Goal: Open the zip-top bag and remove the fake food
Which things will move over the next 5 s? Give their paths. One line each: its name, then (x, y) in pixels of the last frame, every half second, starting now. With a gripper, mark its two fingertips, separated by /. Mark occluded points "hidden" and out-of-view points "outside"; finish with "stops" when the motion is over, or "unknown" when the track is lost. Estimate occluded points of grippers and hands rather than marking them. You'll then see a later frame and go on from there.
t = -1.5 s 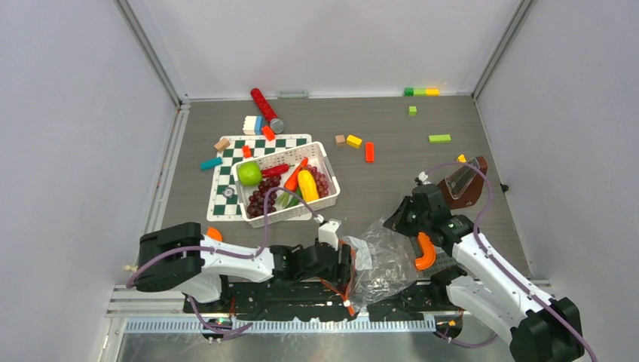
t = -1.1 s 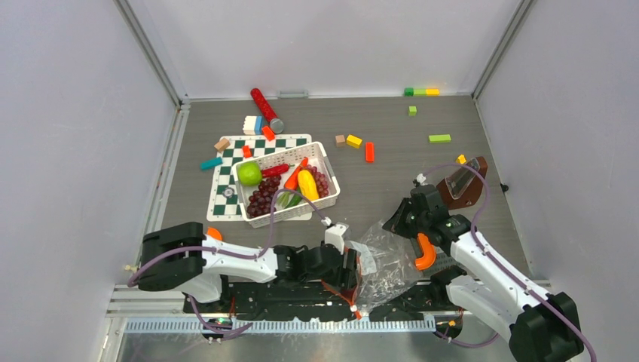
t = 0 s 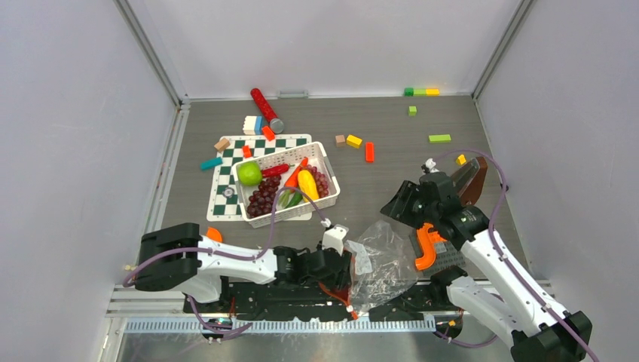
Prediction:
dark red fake fruit: (342, 292) (344, 278) (344, 266) hidden hidden hidden hidden hidden (300, 251) (314, 266) (319, 272)
robot's left gripper: (338, 270)/(350, 276) (335, 246)/(347, 251) (334, 241)/(352, 249) (337, 259)/(354, 267) (336, 264)/(355, 273) (338, 262)/(352, 267) (333, 253)/(346, 258) (306, 221)/(321, 225) (274, 184)/(290, 183) (286, 199)/(301, 199) (303, 247)/(323, 251)
robot's right gripper: (382, 211)/(394, 216) (360, 237)/(361, 237) (362, 239)/(362, 239) (360, 235)/(360, 235) stops

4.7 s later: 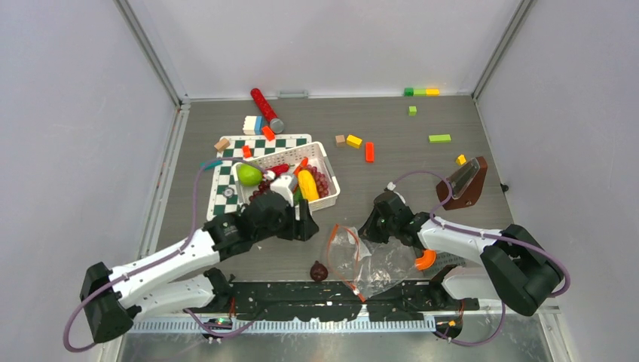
dark red fake fruit: (318, 271) (319, 272) (316, 273) hidden hidden hidden hidden hidden hidden hidden (271, 171)
robot's left gripper: (299, 224)/(317, 226) (303, 253)/(324, 257) (306, 262)/(328, 267) (308, 268)/(329, 274) (308, 269)/(323, 273) (302, 232)/(318, 234) (267, 176)/(282, 175) (269, 176)/(283, 176) (265, 174)/(279, 174) (261, 172)/(284, 171) (264, 161)/(288, 159)
robot's right gripper: (358, 234)/(358, 234) (365, 233)/(365, 234) (383, 236)/(383, 236) stops

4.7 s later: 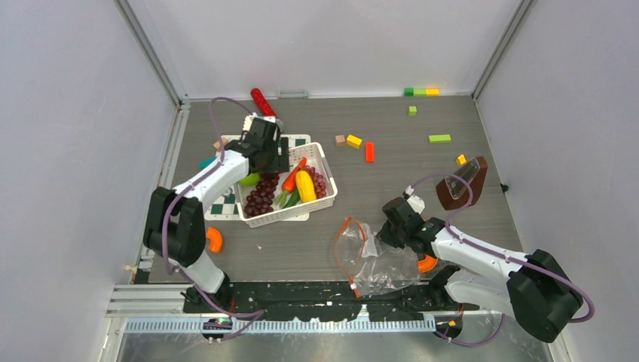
clear zip-top bag with orange zipper: (376, 259) (376, 258) (376, 257) (375, 256) (375, 256) (377, 245) (387, 225) (393, 209) stops
robot's left gripper: (262, 169)/(286, 168) (265, 164)/(287, 160) (265, 179)/(286, 175) (266, 186)/(287, 181) (267, 189)/(287, 184) (267, 189)/(287, 184) (265, 192)/(285, 187) (255, 201)/(281, 196) (244, 205)/(272, 200) (237, 200)/(267, 196) (225, 199)/(256, 196)
robot's right gripper: (378, 236)/(378, 236) (379, 224)/(379, 224) (384, 203)/(391, 206) (396, 214)/(423, 225) (398, 225)/(413, 231) (407, 220)/(407, 220) (418, 194)/(418, 194) (411, 172)/(431, 179) (413, 173)/(442, 184) (409, 184)/(440, 195) (412, 190)/(442, 201)

